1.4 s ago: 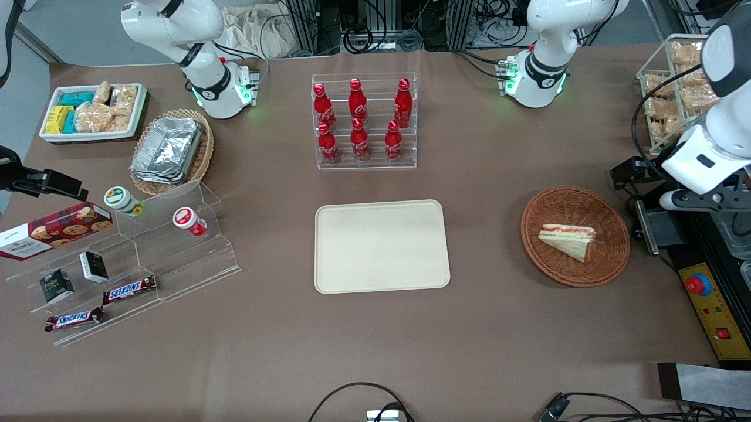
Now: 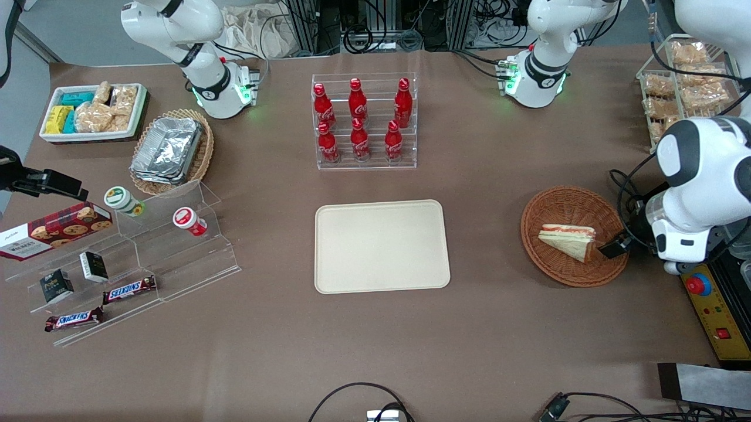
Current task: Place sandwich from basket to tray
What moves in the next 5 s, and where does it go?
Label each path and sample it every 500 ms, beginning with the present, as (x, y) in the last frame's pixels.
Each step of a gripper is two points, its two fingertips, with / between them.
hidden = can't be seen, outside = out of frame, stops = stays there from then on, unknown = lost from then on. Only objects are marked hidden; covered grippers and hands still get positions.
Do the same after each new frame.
wrapped triangular sandwich: (568, 240) (568, 240) (568, 240) (574, 236) (581, 229) (545, 208) (464, 227) hidden hidden hidden (433, 229)
gripper: (602, 250)/(627, 227) (583, 256)/(604, 234) (573, 251)/(594, 229) (573, 247)/(582, 237) (589, 232)/(595, 227) (548, 207)/(557, 204) (469, 227)/(477, 226) (436, 230)/(443, 229) (427, 227)/(439, 227) (420, 233)/(453, 230) (457, 227)/(493, 216)

